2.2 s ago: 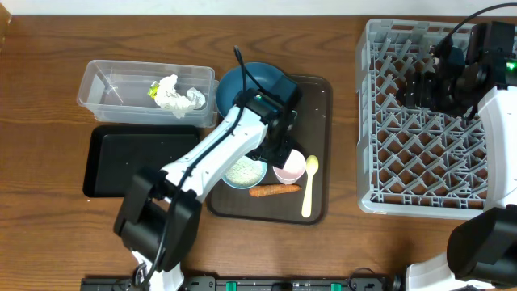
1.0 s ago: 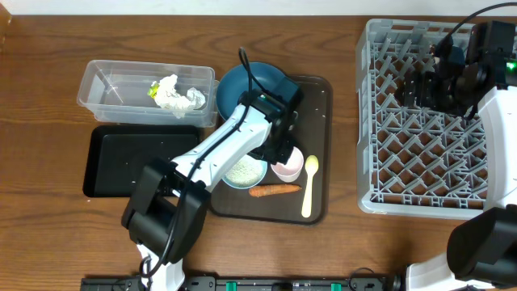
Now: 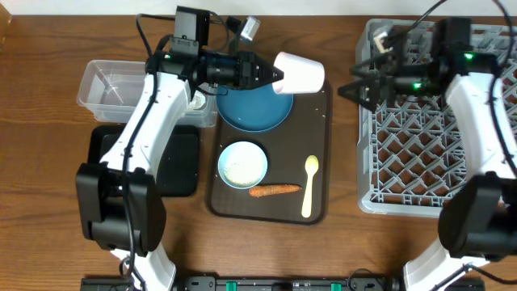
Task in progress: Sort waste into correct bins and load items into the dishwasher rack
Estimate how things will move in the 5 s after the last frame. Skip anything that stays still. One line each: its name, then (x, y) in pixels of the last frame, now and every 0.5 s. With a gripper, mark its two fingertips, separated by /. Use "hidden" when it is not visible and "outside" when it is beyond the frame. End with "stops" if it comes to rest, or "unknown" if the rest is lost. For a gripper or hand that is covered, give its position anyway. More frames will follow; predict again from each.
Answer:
pink cup: (299, 74) (301, 71) (301, 72) (301, 73) (300, 73) (336, 68) (425, 77) (502, 113) (503, 132) (503, 143) (501, 144)
robot's left gripper: (282, 74)/(282, 74) (285, 72)/(285, 72) (285, 73)/(285, 73) (285, 73)/(286, 73) (280, 76)/(285, 75) (243, 102)/(259, 99) (208, 96)/(229, 96) stops
robot's right gripper: (337, 91)/(347, 71) (310, 105)/(308, 70) (309, 94)/(306, 63) (305, 92)/(303, 65) (301, 89)/(302, 70) (327, 82)/(339, 74) (436, 82)/(459, 85) (505, 113)/outside (510, 125)/outside (496, 128)/outside (495, 111)/outside

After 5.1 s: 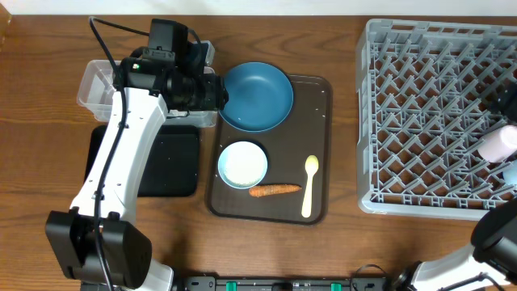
dark blue plate: (254, 97) (254, 97) (254, 97) (254, 97) (256, 98) (282, 82) (364, 40) (436, 24) hidden hidden hidden
robot's left gripper: (206, 97)/(227, 97) (204, 93)/(226, 94) (187, 102)/(210, 102) (183, 103)/(207, 102) stops
robot's right gripper: (493, 103)/outside (408, 72)/(445, 81) (312, 68)/(343, 62) (283, 93)/(300, 89) (293, 96)/(298, 95) (303, 88)/(303, 88) (430, 4)/(430, 4) outside outside outside outside

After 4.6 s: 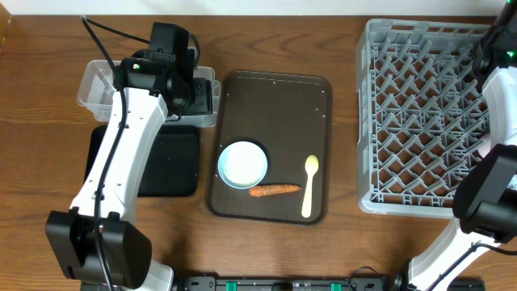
robot's right gripper: outside outside outside (489, 68)/(511, 64) (489, 43)/outside (474, 40)/outside (375, 74)/(408, 69) (305, 131)/(336, 124) (293, 164)/(322, 159) (294, 165)/(321, 161) (297, 168)/(320, 166)

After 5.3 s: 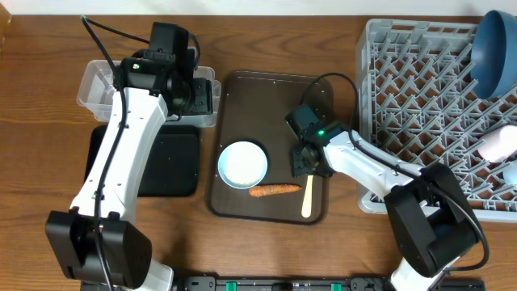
yellow spoon: (309, 185) (309, 185) (309, 185) (309, 165) (355, 134) (377, 141) (379, 154) stops
robot's left gripper: (182, 103)/(208, 102) (182, 103)/(208, 102) (182, 103)/(208, 102) (182, 103)/(208, 103) (182, 103)/(208, 102) (182, 103)/(208, 102) (182, 103)/(208, 102) (190, 104)/(216, 104) (235, 134)/(259, 139) (255, 155)/(277, 162) (259, 161)/(276, 166)
robot's right gripper: (297, 167)/(319, 165) (302, 167)/(317, 166) (303, 165)/(313, 165) (300, 148)/(310, 147) (353, 100)/(364, 100) (379, 116)/(389, 116) (373, 132)/(389, 131) (369, 117)/(397, 116) (368, 112)/(400, 111) stops

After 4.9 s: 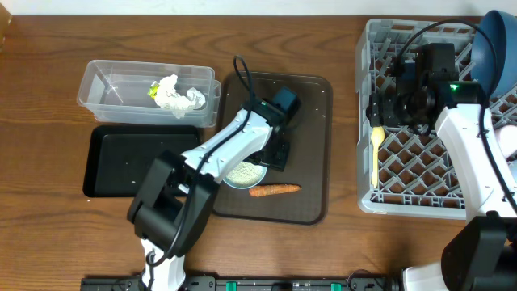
small light blue bowl: (242, 165) (242, 157) (236, 152) (205, 139) (177, 135) (164, 139) (157, 133) (155, 130) (153, 130) stops
white rice: (243, 168) (243, 161) (237, 155) (206, 143) (176, 144) (154, 160) (155, 169) stops
robot's left gripper: (257, 160)/(278, 166) (266, 165)/(268, 165) (259, 162)/(260, 162) (230, 134)/(231, 134) (190, 129)/(190, 128) (167, 129)/(167, 128) (157, 128)/(157, 128) (157, 128)/(157, 128) (158, 129)/(158, 129) (151, 126)/(151, 126) (149, 124)/(149, 123)

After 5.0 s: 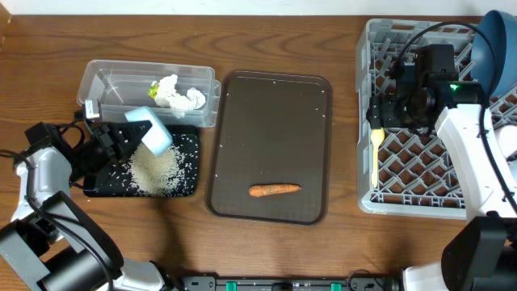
small light blue bowl: (150, 130) (172, 141) (223, 114) (267, 118) (276, 122) (276, 115) (280, 117) (280, 116) (286, 112) (311, 86) (457, 39)
robot's left gripper: (149, 124)/(149, 123) (180, 130)/(180, 129) (251, 112)/(252, 112) (288, 125)/(290, 125) (253, 118)/(270, 121) (189, 128)/(208, 126) stops
robot's right gripper: (368, 115)/(401, 114) (368, 114)/(401, 112) (368, 114)/(401, 112) (368, 113)/(401, 112) (352, 102)/(385, 99) (306, 93)/(333, 86) (289, 113)/(299, 111) (293, 113)/(302, 112) (303, 107)/(303, 107) (338, 74)/(338, 74) (489, 50)/(489, 50)

